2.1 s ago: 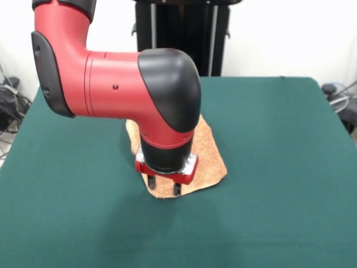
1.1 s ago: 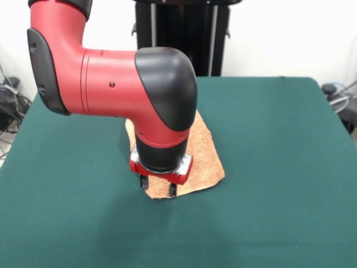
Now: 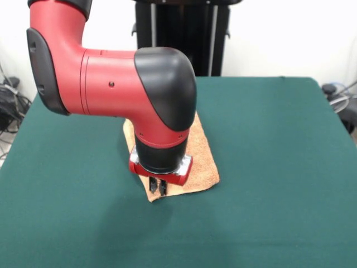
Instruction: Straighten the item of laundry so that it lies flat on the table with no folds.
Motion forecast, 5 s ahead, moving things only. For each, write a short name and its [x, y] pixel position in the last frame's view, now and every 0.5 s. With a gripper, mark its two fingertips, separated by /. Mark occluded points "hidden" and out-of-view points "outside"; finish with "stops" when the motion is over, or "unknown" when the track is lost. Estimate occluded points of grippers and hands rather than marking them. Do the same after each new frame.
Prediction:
orange towel: [170, 153] [170, 153] [170, 154] [169, 153] [168, 148] [169, 147] [174, 156] [181, 157] [184, 155] [185, 150] [189, 145]
gripper: [159, 193]/[159, 193] [159, 194]/[159, 194] [158, 196]/[158, 196] [157, 196]/[157, 196] [157, 186]/[157, 186] [160, 169]/[160, 169] [184, 152]/[184, 152] [195, 131]/[195, 131] [195, 106]/[195, 106] [197, 80]/[197, 80] [196, 59]/[196, 59]

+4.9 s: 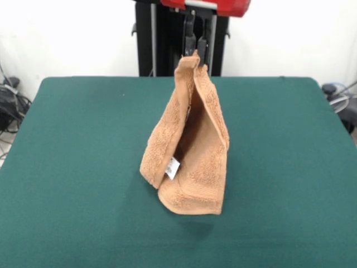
orange towel: [189, 146] [190, 142] [181, 133] [165, 127] [164, 116] [138, 117] [112, 132] [101, 142] [102, 149] [91, 145] [80, 142]
gripper: [197, 65]/[197, 65] [189, 45]/[189, 45] [171, 37]/[171, 37] [150, 13]/[150, 13] outside outside outside outside [57, 21]/[57, 21] [41, 10]/[41, 10] [21, 8]/[21, 8]

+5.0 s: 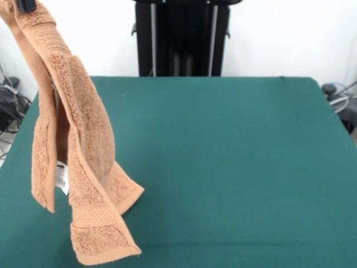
orange towel: [80, 142] [59, 150] [54, 166] [63, 183] [107, 189] [176, 185] [196, 174] [213, 171] [209, 175] [210, 179] [219, 180]
gripper: [19, 8]/[19, 8] outside outside [18, 77]/[18, 77] [94, 79]/[94, 79] [153, 61]/[153, 61] [193, 47]/[193, 47] [203, 46]/[203, 46] [205, 56]/[205, 56] [200, 65]/[200, 65] [222, 66]/[222, 66]

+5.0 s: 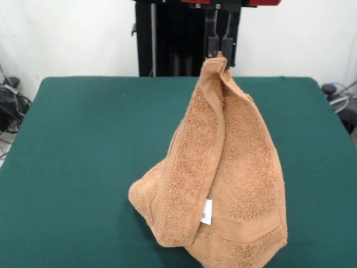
orange towel: [219, 180] [228, 180] [233, 176] [235, 173] [239, 179] [237, 184] [237, 178] [237, 172] [239, 170] [240, 188] [239, 189]
gripper: [221, 66]/[221, 66] [234, 70]/[234, 70] [252, 67]/[252, 67] [259, 65]/[259, 65] [265, 73]/[265, 73] [251, 87]/[251, 87] [249, 83]/[249, 83] [253, 76]/[253, 76] [263, 76]/[263, 76] [274, 82]/[254, 81] [266, 82]/[242, 80]

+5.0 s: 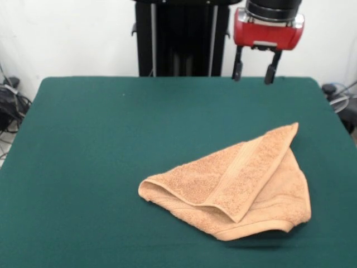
gripper: [266, 82]/[242, 80] [271, 80]/[247, 78] [265, 80]/[240, 78] [264, 95]/[236, 91] [260, 98]/[230, 94] [240, 118]/[209, 113] [239, 139]/[207, 133] [237, 162]/[205, 156] [236, 181]/[204, 175] [238, 192]/[206, 187] [242, 197]/[210, 192]

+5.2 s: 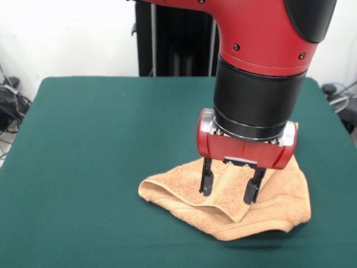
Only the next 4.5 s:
gripper: [246, 201]/[213, 196] [248, 203]/[216, 198] [250, 204]/[218, 199] [250, 204]/[219, 199] [249, 215]/[218, 210] [245, 227]/[216, 222] [243, 225]/[215, 220] [241, 218]/[214, 214] [242, 219]/[214, 214] [241, 223]/[213, 218]

